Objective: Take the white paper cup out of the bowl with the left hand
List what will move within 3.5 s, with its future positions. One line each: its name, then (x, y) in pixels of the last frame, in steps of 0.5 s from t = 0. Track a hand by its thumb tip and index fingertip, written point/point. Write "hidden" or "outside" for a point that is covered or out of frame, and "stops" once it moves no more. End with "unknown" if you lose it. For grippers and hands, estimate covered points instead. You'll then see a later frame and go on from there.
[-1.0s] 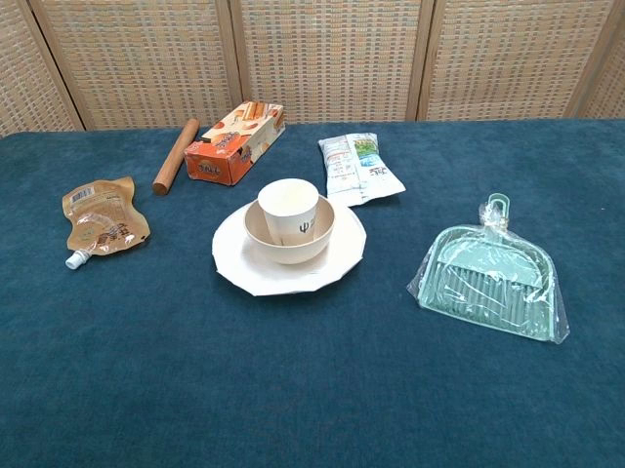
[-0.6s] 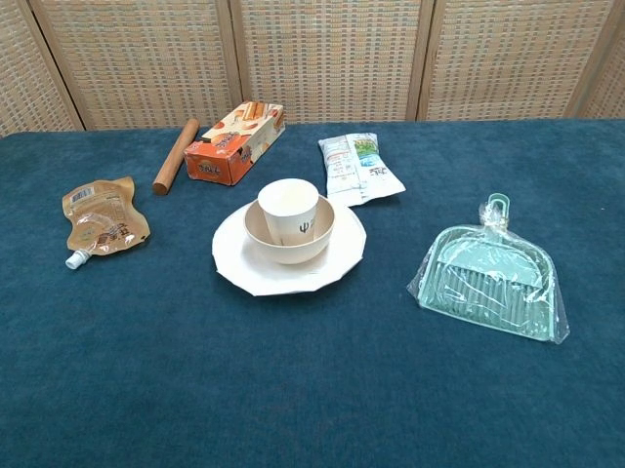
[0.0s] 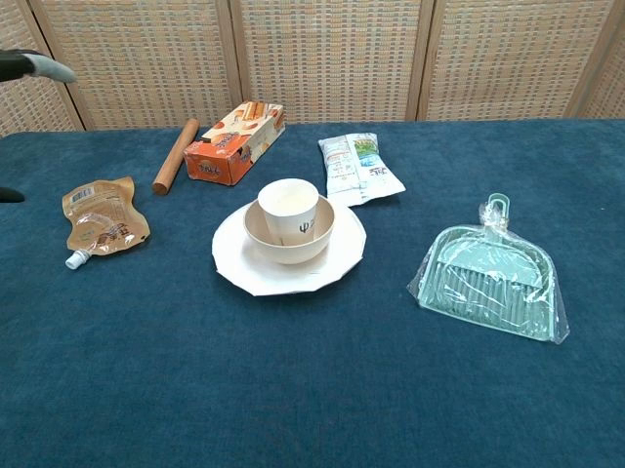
white paper cup: (289, 215) (289, 215) (289, 215) (286, 203) (204, 145) (147, 214) (153, 223) (153, 223)
left robot hand: (22, 198)/(75, 79) (210, 192)/(255, 129) (269, 230)/(312, 175) (275, 206)/(302, 172) (190, 149)/(220, 110) (136, 218)/(163, 183) (130, 242)/(184, 167) outside

